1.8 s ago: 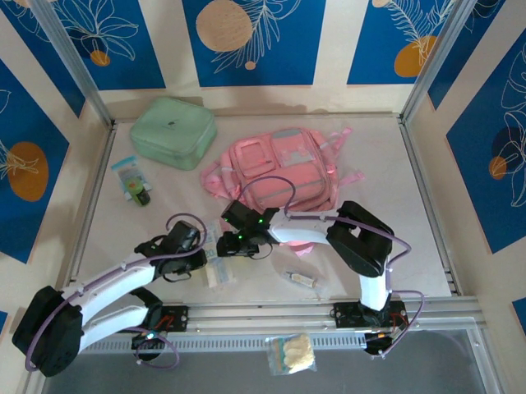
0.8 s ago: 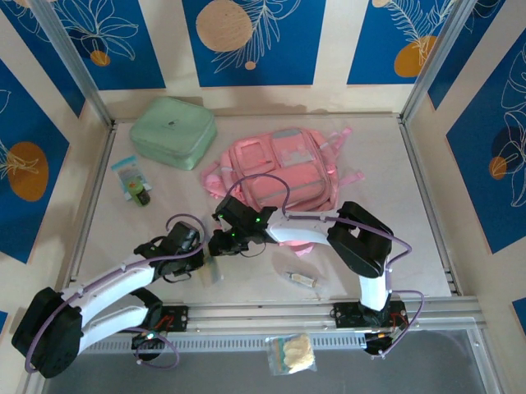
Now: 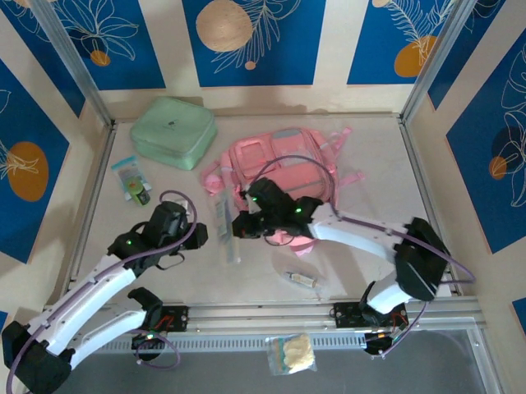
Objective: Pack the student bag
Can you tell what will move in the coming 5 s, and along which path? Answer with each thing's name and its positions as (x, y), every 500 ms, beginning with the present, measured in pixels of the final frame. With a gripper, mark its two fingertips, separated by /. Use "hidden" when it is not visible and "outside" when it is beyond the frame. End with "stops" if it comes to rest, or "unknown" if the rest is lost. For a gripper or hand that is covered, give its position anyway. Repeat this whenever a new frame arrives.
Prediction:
clear plastic stationery case: (228, 226) (295, 202) (334, 206) (332, 208) (331, 211) (328, 209) (296, 189) (297, 187) (297, 186) (296, 186) (293, 182)
robot's left gripper: (195, 232)/(204, 231) (231, 207)/(244, 213) (272, 199)/(282, 215) (278, 193)/(287, 210) (283, 199)/(284, 200) (284, 176)/(284, 176) (283, 171)/(283, 172) stops
robot's right gripper: (235, 231)/(235, 231) (303, 204)/(303, 204) (340, 213)/(340, 214) (339, 217)/(339, 217) (339, 216)/(339, 216) (336, 214)/(336, 214) (302, 194)/(303, 194) (307, 183)/(313, 189) (302, 212)/(310, 216) (307, 195)/(308, 195) (306, 203)/(310, 204)

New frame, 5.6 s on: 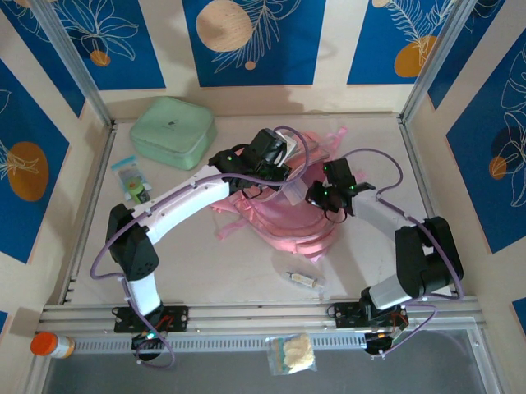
pink backpack: (285, 190) (285, 190) (285, 190) (285, 190) (285, 190) (287, 190) (290, 187) (284, 179) stops
robot's left gripper: (281, 170)/(282, 171) (285, 178)/(286, 178) (265, 187)/(277, 190) (234, 188)/(245, 184) (239, 192)/(245, 188) (249, 188)/(250, 187) (254, 190)/(254, 190) (256, 200)/(256, 200) (262, 200)/(262, 200) stops
robot's right gripper: (310, 197)/(314, 199) (322, 194)/(327, 197) (309, 217)/(317, 219) (289, 230)/(297, 231) (293, 233)/(302, 235) (297, 231)/(305, 233) (312, 225)/(320, 228) (315, 199)/(327, 202) (274, 221)/(284, 220) (271, 217)/(280, 215) (270, 213)/(279, 211)

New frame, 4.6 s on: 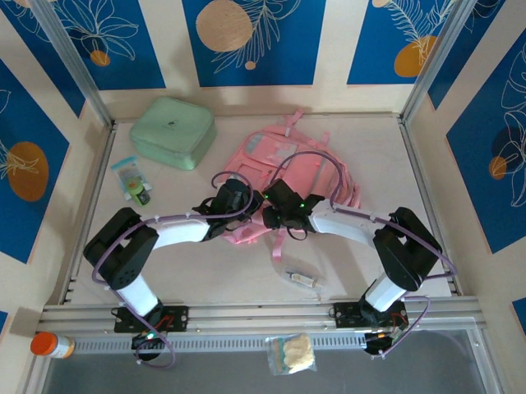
robot's left gripper: (262, 198)/(262, 198) (262, 197)/(262, 197) (263, 196)/(263, 196) (261, 192)/(261, 192) (247, 188)/(247, 188) (257, 194)/(257, 193) stops
robot's right gripper: (270, 216)/(279, 214) (269, 211)/(277, 209) (273, 207)/(277, 206) (281, 204)/(281, 204) (297, 217)/(297, 217) (266, 213)/(275, 213) (267, 210)/(274, 211) (267, 208)/(273, 208) (274, 205)/(274, 205) (287, 218)/(288, 218) (287, 223)/(291, 223)

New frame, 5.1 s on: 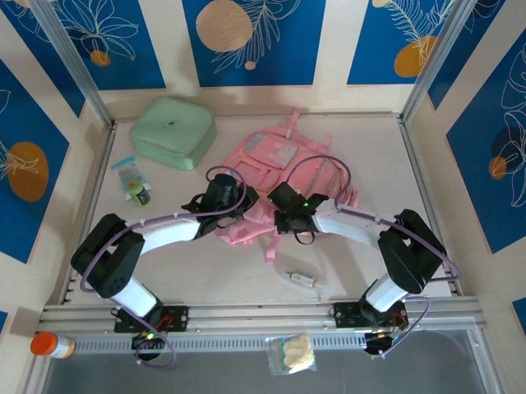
pink backpack: (285, 181) (284, 181) (279, 178) (282, 179) (283, 180) (283, 179) (279, 181) (273, 184) stops
robot's left gripper: (256, 194)/(256, 194) (254, 193)/(254, 193) (248, 178)/(248, 177) (258, 201)/(268, 193) (270, 210)/(278, 202) (272, 210)/(278, 203) (262, 197)/(262, 197) (240, 186)/(240, 186) (232, 172)/(240, 167) (240, 205)/(251, 195) (247, 211)/(254, 202)
robot's right gripper: (285, 223)/(291, 223) (291, 219)/(291, 219) (292, 224)/(292, 224) (283, 222)/(283, 222) (288, 224)/(288, 224) (289, 222)/(289, 222) (295, 223)/(295, 223) (308, 221)/(308, 221) (277, 215)/(278, 215) stops

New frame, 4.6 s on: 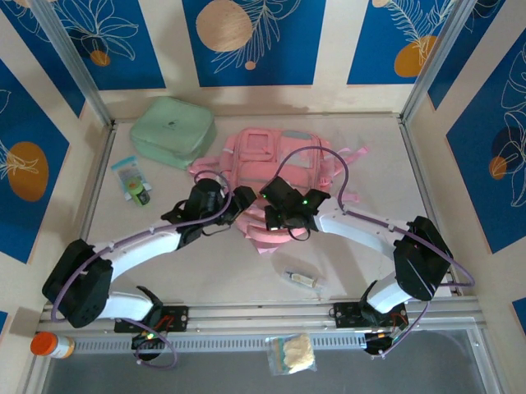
pink backpack: (273, 182) (273, 182) (272, 182) (269, 184) (262, 185) (256, 185) stops
robot's left gripper: (244, 206)/(254, 195) (248, 210)/(255, 200) (251, 205)/(252, 205) (239, 199)/(239, 199) (223, 196)/(223, 196) (208, 193)/(209, 192) (213, 208)/(222, 199) (229, 219)/(237, 209) (236, 212)/(240, 206) (238, 211)/(238, 211) (232, 197)/(232, 197)
robot's right gripper: (276, 217)/(277, 217) (277, 216)/(277, 216) (277, 217)/(277, 217) (287, 219)/(287, 219) (306, 209)/(307, 209) (307, 204)/(307, 204) (282, 208)/(289, 206) (279, 208)/(287, 207) (280, 208)/(288, 207) (282, 206)/(290, 205) (278, 210)/(290, 206)

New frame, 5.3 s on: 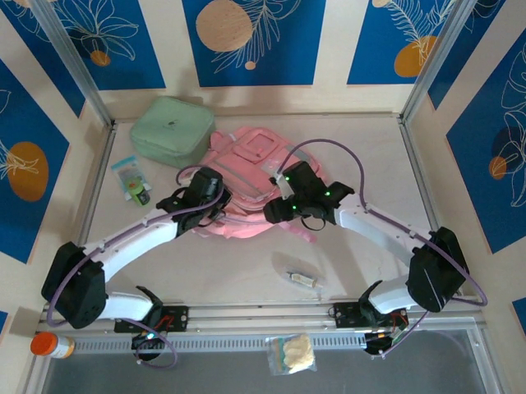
robot's left gripper: (226, 193)/(226, 193) (222, 192)/(222, 192) (224, 190)/(224, 190) (221, 186)/(222, 186) (221, 187)/(221, 187) (221, 187)/(221, 187) (221, 187)/(221, 187) (221, 191)/(221, 191) (219, 194)/(219, 193) (217, 197)/(217, 197) (217, 200)/(218, 200)
robot's right gripper: (269, 212)/(282, 206) (256, 213)/(270, 206) (258, 213)/(278, 207) (275, 202)/(295, 199) (287, 191)/(305, 190) (269, 207)/(279, 203) (266, 206)/(270, 204) (292, 196)/(293, 196) (294, 207)/(294, 207) (274, 185)/(288, 187) (267, 192)/(279, 196)

